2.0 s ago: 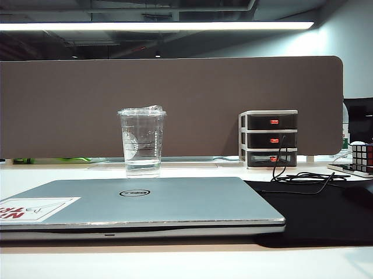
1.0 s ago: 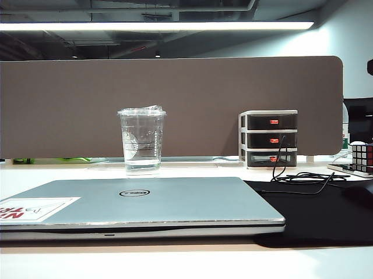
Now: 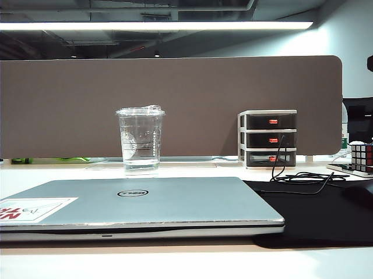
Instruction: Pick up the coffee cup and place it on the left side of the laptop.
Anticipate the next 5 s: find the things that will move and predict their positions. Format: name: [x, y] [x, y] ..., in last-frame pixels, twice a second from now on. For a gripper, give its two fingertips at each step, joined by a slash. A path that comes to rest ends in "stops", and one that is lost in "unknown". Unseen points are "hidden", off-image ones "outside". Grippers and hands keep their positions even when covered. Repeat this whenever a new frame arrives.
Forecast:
clear plastic lidded cup: [142, 141] [142, 141] [142, 141] [142, 141] [142, 141] [142, 141] [142, 141] [142, 141] [142, 141] [148, 141] [150, 141]
robot's left gripper: outside outside [17, 61]/[19, 60] [19, 105]/[35, 97] [50, 100]/[77, 99] [84, 128]/[106, 125] [107, 138]/[128, 137] [120, 131]/[138, 128] [136, 133]/[152, 131] [145, 129]/[162, 128] [145, 125]/[162, 124]

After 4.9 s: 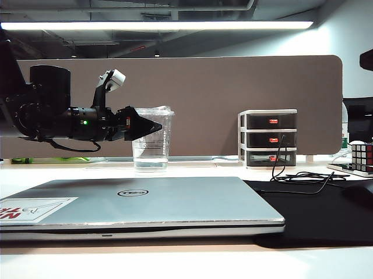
clear plastic lidded cup: [150, 141] [151, 141] [152, 141] [153, 141] [154, 140] [156, 138] [156, 135] [96, 120] [40, 116] [6, 129] [9, 143]
robot's left gripper: [145, 127]/[162, 126] [146, 123]/[162, 122] [145, 121]/[162, 120] [146, 132]/[162, 131] [151, 134]/[168, 134] [154, 133]/[172, 132] [159, 125]/[170, 124] [111, 106]/[123, 103] [27, 97]/[44, 95] outside/[22, 111] [9, 130]/[30, 131]

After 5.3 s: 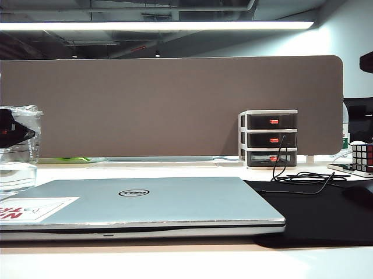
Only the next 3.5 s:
robot's left gripper: [9, 132]/[32, 133] outside/[31, 148] outside outside outside outside outside outside

